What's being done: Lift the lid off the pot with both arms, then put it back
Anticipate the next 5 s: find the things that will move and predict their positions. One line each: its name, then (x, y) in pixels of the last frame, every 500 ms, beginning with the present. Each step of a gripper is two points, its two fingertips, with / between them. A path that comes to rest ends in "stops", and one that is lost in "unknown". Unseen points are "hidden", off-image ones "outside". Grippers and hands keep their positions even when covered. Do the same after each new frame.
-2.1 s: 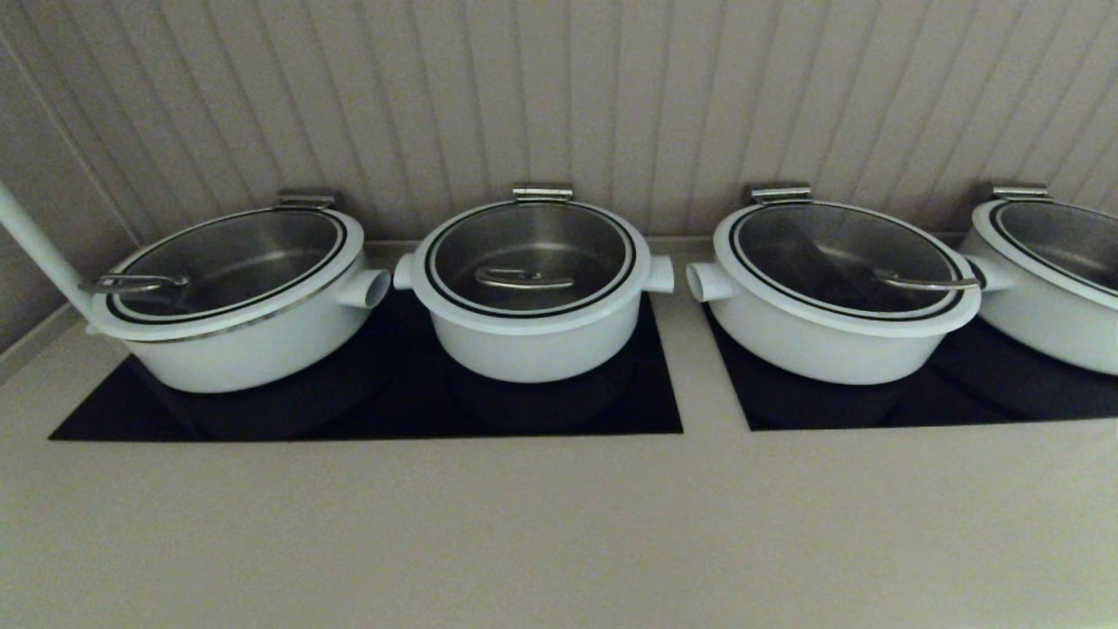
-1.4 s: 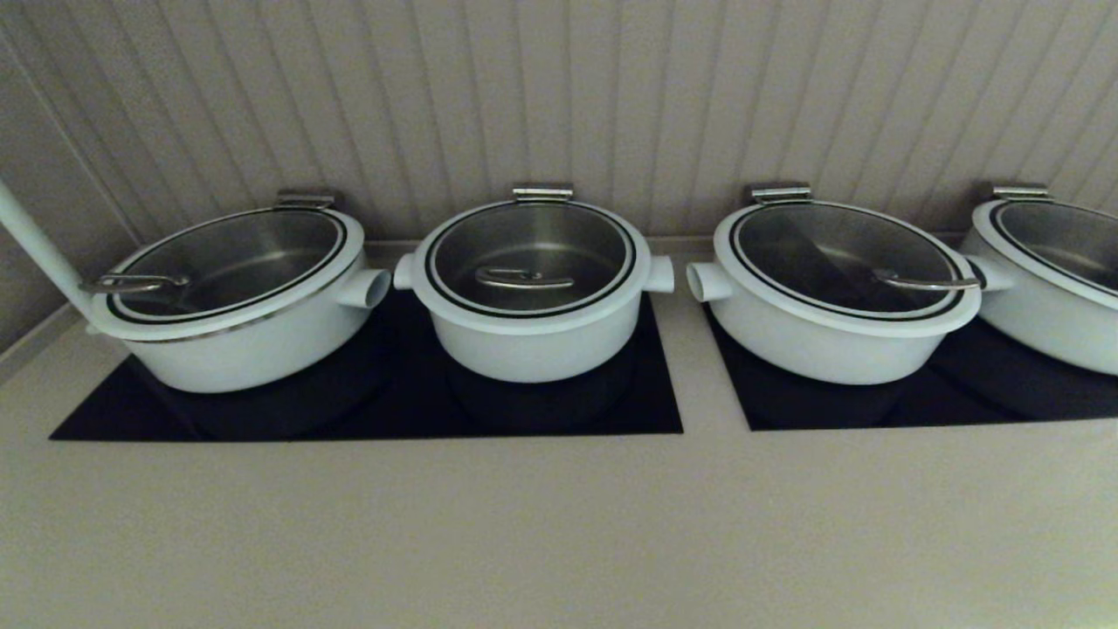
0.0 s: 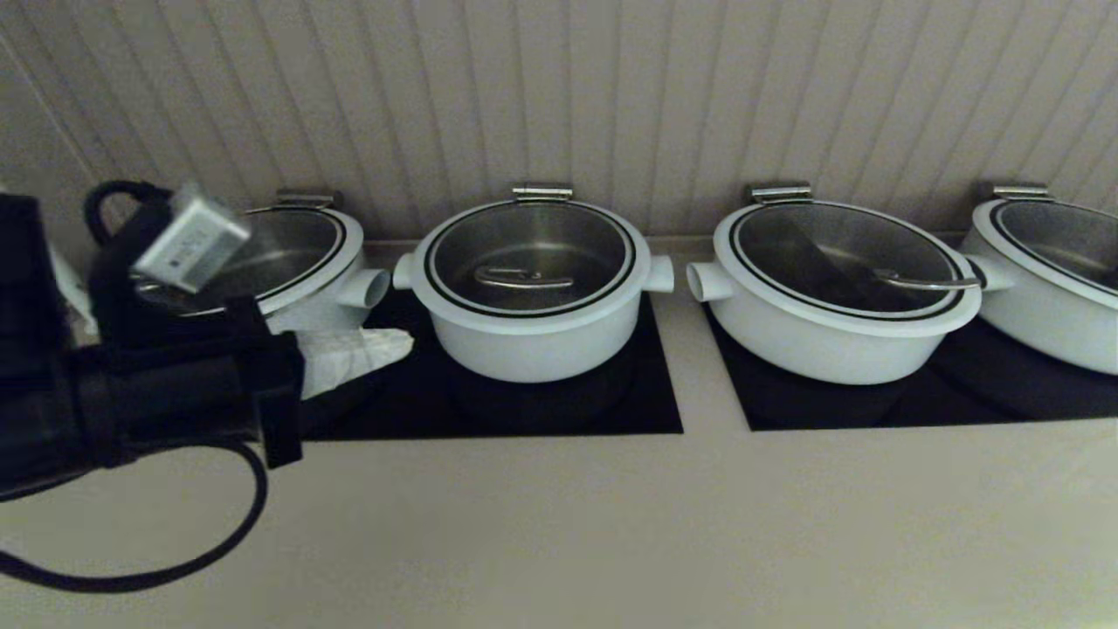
robot's left gripper: (410, 333)/(412, 335) (463, 333)/(465, 334) (481, 332)/(482, 333) (495, 299)/(496, 300) (509, 288)/(511, 290) (512, 264)/(514, 266) (512, 240)/(514, 241) stops
robot's right gripper: outside outside outside outside outside outside outside (1068, 441)/(1072, 439) (804, 421)/(805, 418) (675, 341)/(677, 338) (643, 342)/(645, 340)

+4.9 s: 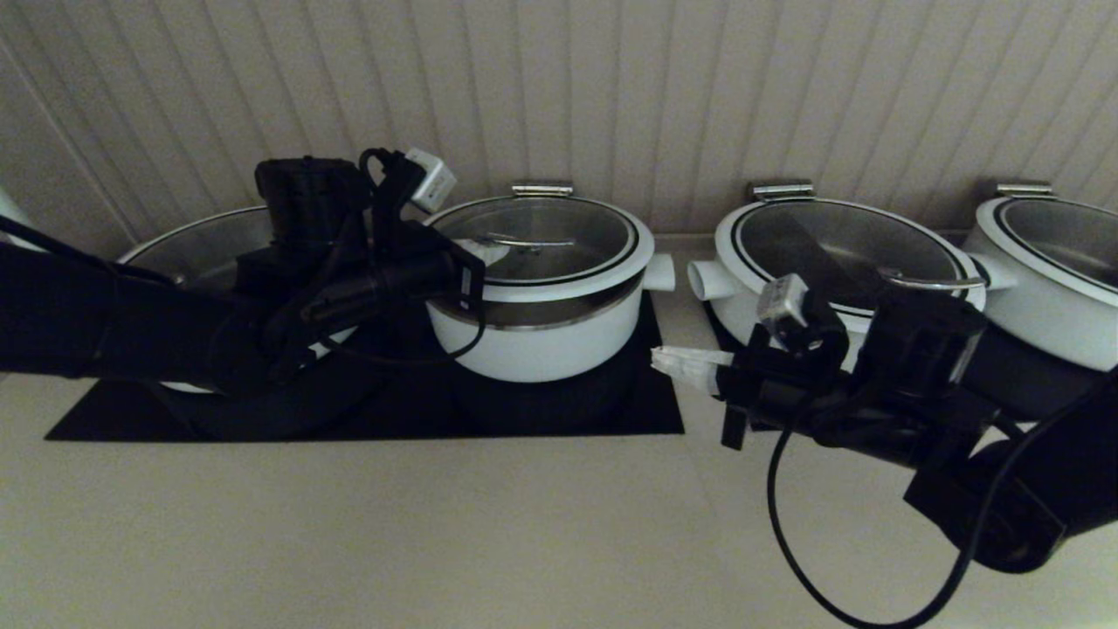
robot's left gripper: (504, 236)/(506, 237) (505, 238)/(507, 239) (505, 234)/(508, 235) (507, 231)/(510, 231) (496, 239)/(498, 240) (453, 239)/(455, 240) (408, 235)/(410, 236) (386, 273)/(388, 274) (387, 337)/(389, 338) (431, 307)/(433, 308) (461, 300)/(463, 301)
robot's right gripper: (650, 351)/(652, 348) (627, 319)/(629, 316) (615, 309)/(616, 307) (610, 283)/(611, 281) (607, 276)/(609, 274) (609, 275)/(611, 274) (610, 276)/(612, 274) (613, 275)/(615, 273) (616, 264)/(618, 263) stops

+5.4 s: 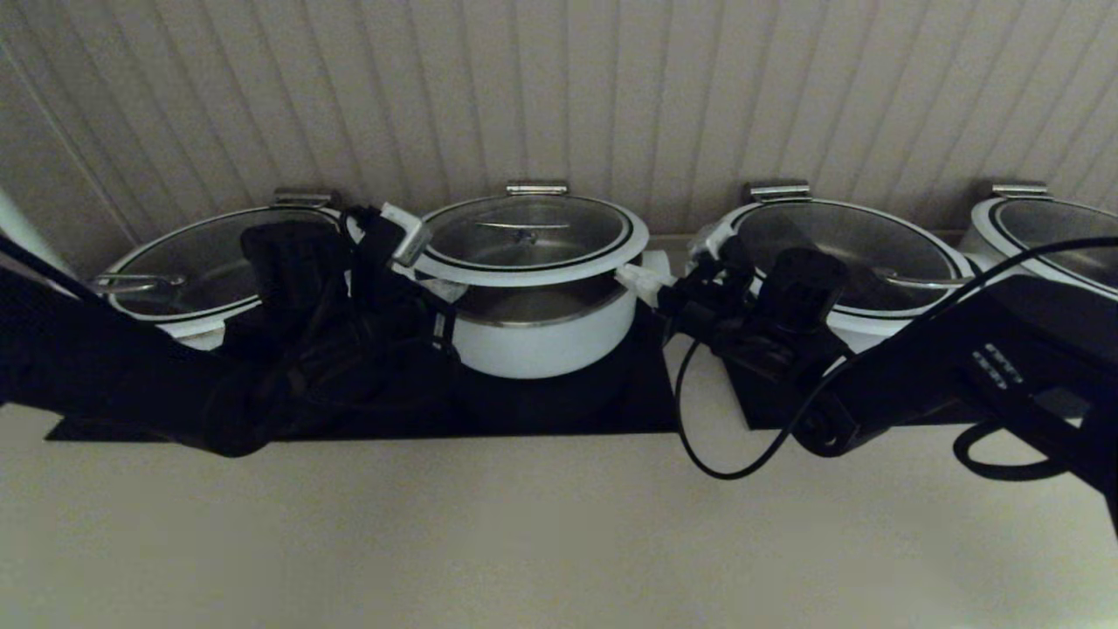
robot's left gripper: (467, 277)/(469, 278) (472, 270)/(474, 271) (472, 268)/(474, 269) (472, 268)/(474, 269) (472, 269)/(474, 270) (470, 266)/(472, 267) (469, 264)/(472, 265) (468, 260)/(470, 262) (467, 259)/(470, 260) (465, 257)/(467, 258) (465, 250)/(467, 251)
robot's right gripper: (614, 265)/(616, 263) (617, 267)/(619, 265) (663, 287)/(665, 285) (788, 279)/(790, 278) (889, 307)/(891, 305) outside outside outside outside outside outside

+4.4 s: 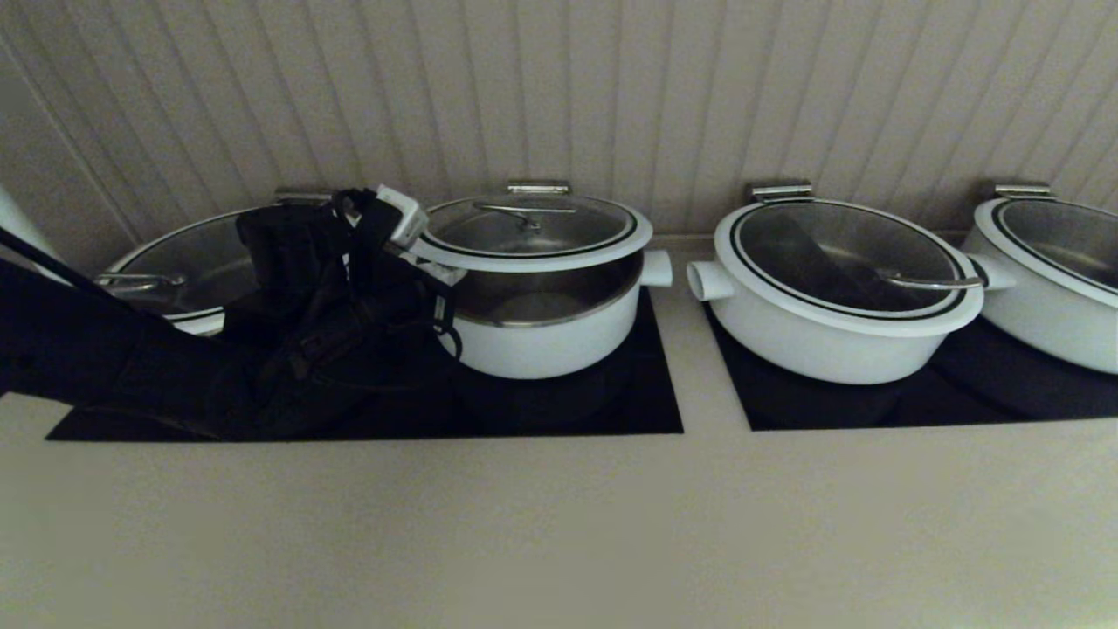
glass pot lid with white rim: (528, 229) (528, 226) (526, 209) (524, 191) (522, 173) (524, 163) (524, 149) (525, 132) (526, 122) (525, 122) (524, 133)
robot's left gripper: (465, 257)/(467, 258) (465, 253)/(468, 254) (464, 230)/(466, 231) (456, 190)/(458, 191) (448, 164)/(451, 164) (446, 140)/(449, 141) (450, 127)/(452, 128) (449, 97)/(452, 98) (447, 70)/(450, 71) (436, 70)/(440, 70) (424, 62)/(427, 62)

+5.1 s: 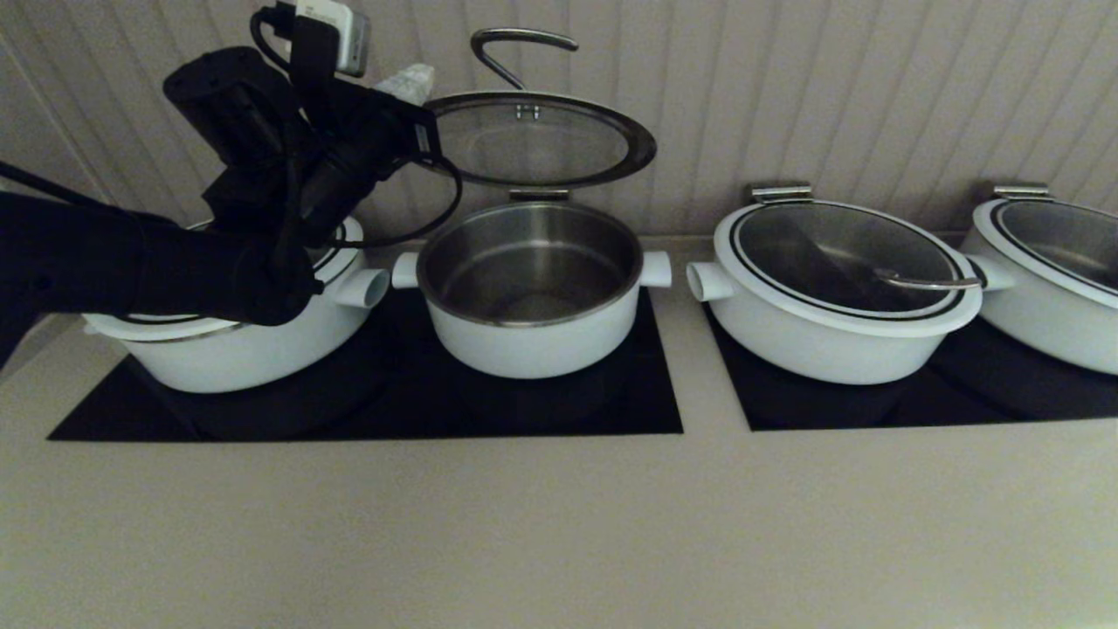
glass pot lid with white rim: (524, 138) (524, 138) (524, 139) (524, 140) (524, 141) (524, 150) (523, 163) (522, 170) (522, 175) (522, 181) (523, 188)
robot's left gripper: (425, 62)/(428, 63) (394, 73)/(397, 74) (351, 52)/(354, 53) (399, 78)/(401, 79) (416, 78)/(418, 80) (421, 90)/(423, 92) (426, 127)/(428, 129) (421, 138)/(424, 140) (419, 149)/(421, 151) (420, 162)/(422, 164) (419, 180)/(421, 182)

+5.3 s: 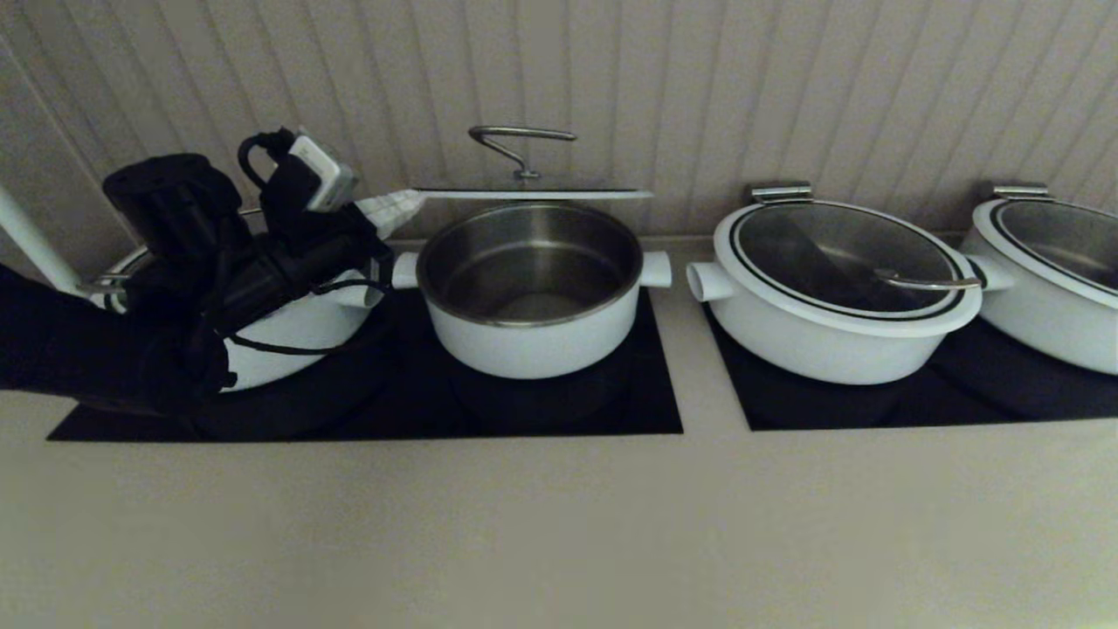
glass pot lid with white rim: (524, 192) (524, 191) (525, 192) (525, 195) (524, 192) (524, 193) (525, 199) (526, 212) (528, 221) (527, 232) (526, 241)
robot's left gripper: (419, 190)/(422, 192) (430, 203)/(432, 205) (425, 185)/(428, 187) (411, 174)/(413, 176) (408, 142)/(410, 144) (433, 155)/(436, 157) (444, 173)/(446, 175) (444, 191)/(446, 192) (444, 212)/(446, 214) (452, 226)/(454, 228) (457, 242)/(459, 244)

